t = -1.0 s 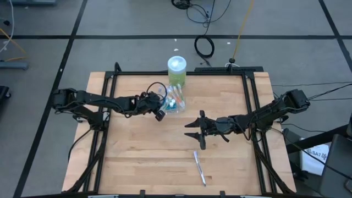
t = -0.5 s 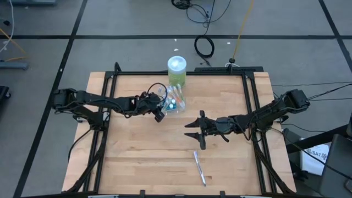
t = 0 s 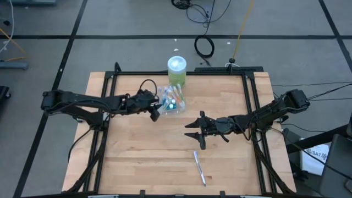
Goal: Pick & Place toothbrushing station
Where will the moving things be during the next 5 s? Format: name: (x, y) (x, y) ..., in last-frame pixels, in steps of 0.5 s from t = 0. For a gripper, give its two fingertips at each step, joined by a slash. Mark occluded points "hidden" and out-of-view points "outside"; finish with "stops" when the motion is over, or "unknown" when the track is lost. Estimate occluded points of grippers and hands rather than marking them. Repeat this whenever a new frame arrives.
white and lavender toothbrush: (200, 168) (200, 168) (200, 168) (200, 168) (200, 168) (200, 168) (200, 168) (200, 168) (202, 164) (192, 138) (185, 118)
robot's left gripper: (158, 100)/(162, 105) (158, 104)/(161, 110) (163, 110)/(164, 117) (163, 119)/(163, 126) (162, 117)/(162, 124) (161, 114)/(161, 120) (161, 114)/(161, 120) (161, 114)/(161, 120) (160, 114)/(161, 120) (160, 114)/(161, 120) (153, 100)/(154, 107)
robot's right gripper: (184, 133)/(185, 127) (185, 134)/(186, 128) (187, 137)/(188, 131) (188, 141)/(189, 136) (186, 148)/(187, 142) (195, 167)/(198, 163) (197, 160)/(200, 156) (193, 159)/(196, 155) (194, 157)/(195, 155) (188, 145)/(188, 145) (177, 98)/(177, 98)

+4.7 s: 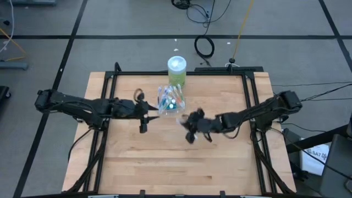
white and lavender toothbrush: (186, 125) (184, 114) (182, 103) (181, 97) stops
robot's left gripper: (159, 111)/(160, 117) (152, 100)/(154, 107) (153, 101)/(155, 108) (151, 97)/(154, 104) (151, 98)/(153, 104) (145, 97)/(147, 104) (129, 99)/(129, 106) (129, 108)/(129, 115) (132, 112)/(131, 119) (135, 117)/(135, 123) (138, 119)/(136, 126)
robot's right gripper: (182, 127)/(182, 126) (176, 88)/(176, 88) (180, 88)/(180, 88) (180, 92)/(180, 92) (179, 93)/(180, 92) (182, 99)/(185, 93) (201, 111)/(201, 109) (217, 118)/(217, 118) (225, 124)/(225, 124) stops

